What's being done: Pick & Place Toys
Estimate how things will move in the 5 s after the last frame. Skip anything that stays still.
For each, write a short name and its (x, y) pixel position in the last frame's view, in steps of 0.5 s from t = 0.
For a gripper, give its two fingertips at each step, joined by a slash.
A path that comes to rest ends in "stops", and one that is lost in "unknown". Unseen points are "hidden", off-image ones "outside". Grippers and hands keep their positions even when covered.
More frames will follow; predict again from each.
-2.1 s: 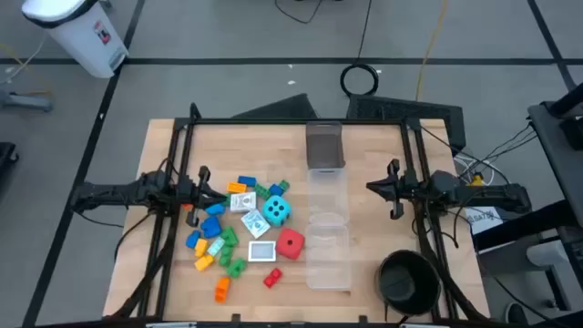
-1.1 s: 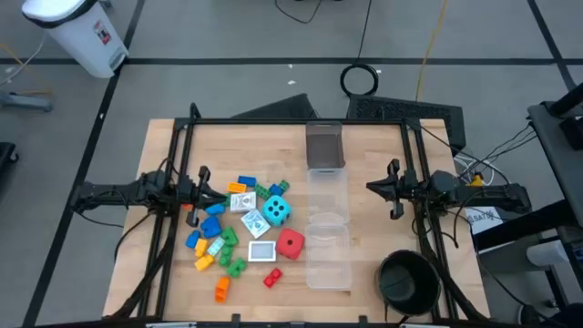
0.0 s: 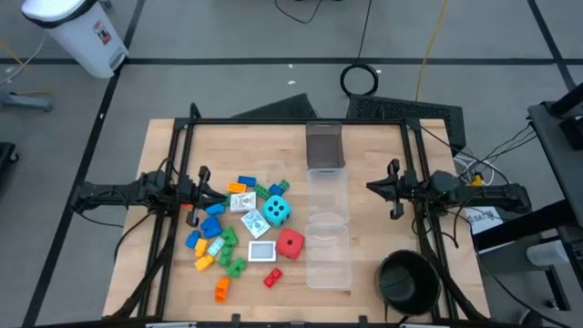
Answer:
robot's left gripper: (227, 198)/(227, 200) (227, 198)/(227, 200) (227, 198)/(227, 200) (227, 198)/(227, 200) (225, 195)/(224, 197) (222, 185)/(222, 187) (226, 164)/(226, 177) (235, 185)/(238, 205) (242, 193)/(244, 211) (243, 192)/(246, 213) (246, 196)/(247, 205)

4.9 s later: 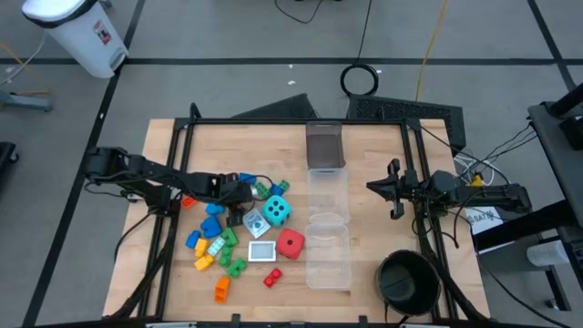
white card deck with gray back: (243, 202) (247, 193) (268, 173) (284, 156) (299, 155) (303, 160) (303, 161) (302, 163) (302, 155) (310, 148) (322, 136)
robot's left gripper: (245, 196)/(246, 207) (249, 193)/(249, 196) (271, 174)/(271, 178) (286, 158)/(287, 161) (300, 157)/(301, 161) (304, 162)/(305, 167) (304, 165)/(305, 170) (305, 163)/(305, 168) (299, 151)/(300, 157) (297, 148)/(300, 159) (285, 134)/(292, 151)
robot's right gripper: (363, 189)/(363, 189) (363, 189)/(363, 189) (363, 189)/(363, 189) (367, 185)/(367, 185) (372, 159)/(374, 155) (320, 162)/(325, 147) (306, 162)/(307, 153) (307, 163)/(307, 161) (315, 151)/(316, 149) (315, 155)/(316, 153) (329, 138)/(330, 136)

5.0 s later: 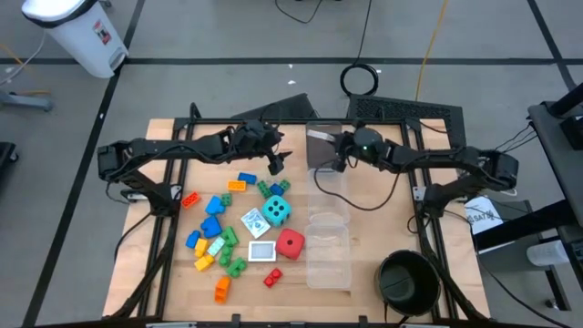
robot's left gripper: (285, 134)/(292, 151) (285, 135)/(292, 151) (284, 137)/(291, 152) (283, 138)/(290, 153) (283, 138)/(290, 153) (283, 138)/(290, 154) (283, 138)/(290, 154) (281, 145)/(287, 161) (259, 194)/(256, 210) (258, 210)/(252, 226) (251, 196)/(252, 212)
robot's right gripper: (329, 138)/(330, 136) (330, 140)/(331, 137) (326, 145)/(330, 137) (329, 152)/(333, 144) (329, 164)/(332, 157) (329, 169)/(330, 162) (328, 171)/(329, 164) (325, 163)/(328, 154) stops

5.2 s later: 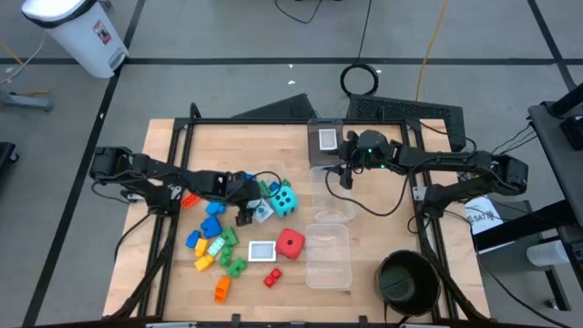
light blue card deck: (260, 209) (259, 209) (258, 210) (258, 209) (258, 204) (259, 199) (258, 198) (259, 198) (258, 197) (256, 193) (259, 177)
robot's left gripper: (251, 195)/(253, 210) (261, 191)/(261, 212) (266, 199)/(258, 217) (262, 198)/(258, 215) (247, 193)/(253, 209) (252, 190)/(256, 211) (260, 188)/(255, 209) (257, 188)/(253, 207) (256, 193)/(254, 212) (252, 191)/(252, 208) (257, 163)/(258, 181)

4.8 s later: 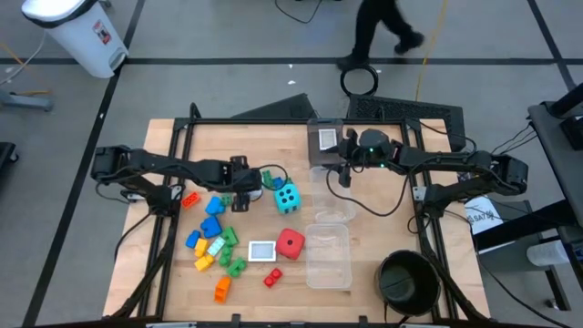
light blue card deck: (252, 188) (270, 161) (274, 159) (276, 158) (280, 157) (297, 152) hidden hidden hidden (333, 140) (331, 141)
robot's left gripper: (250, 174)/(251, 191) (270, 150)/(272, 167) (275, 147)/(277, 164) (275, 147)/(277, 164) (276, 150)/(281, 171) (277, 154)/(279, 175) (278, 147)/(281, 168) stops
robot's right gripper: (322, 163)/(324, 151) (309, 155)/(312, 146) (288, 158)/(291, 148) (279, 162)/(280, 155) (283, 162)/(283, 160) (313, 145)/(314, 143) (333, 134)/(333, 132) (336, 132)/(337, 128) (334, 136)/(335, 129) (326, 144)/(327, 137) (318, 153)/(320, 145)

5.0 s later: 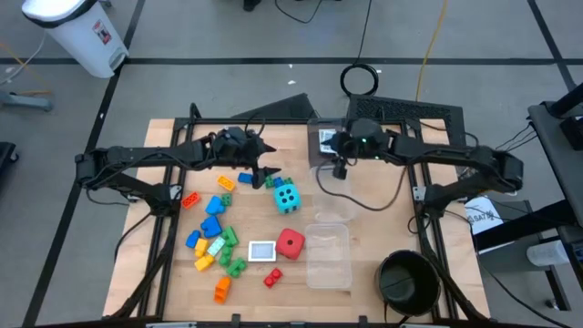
white card deck with gray back: (262, 251) (262, 251) (262, 251) (263, 251) (261, 244) (256, 231) (256, 231) (256, 230) (254, 230) stops
robot's left gripper: (276, 151)/(281, 169) (265, 218)/(257, 237) (262, 241)/(255, 251) (262, 243)/(261, 243) (258, 245)/(258, 245) (253, 212)/(253, 214) (256, 211)/(258, 233) (255, 219)/(256, 237) (255, 221)/(257, 242) (249, 217)/(251, 237) (250, 219)/(244, 239)
robot's right gripper: (318, 153)/(320, 145) (319, 165)/(320, 157) (317, 162)/(318, 154) (316, 170)/(317, 162) (314, 181)/(315, 174) stops

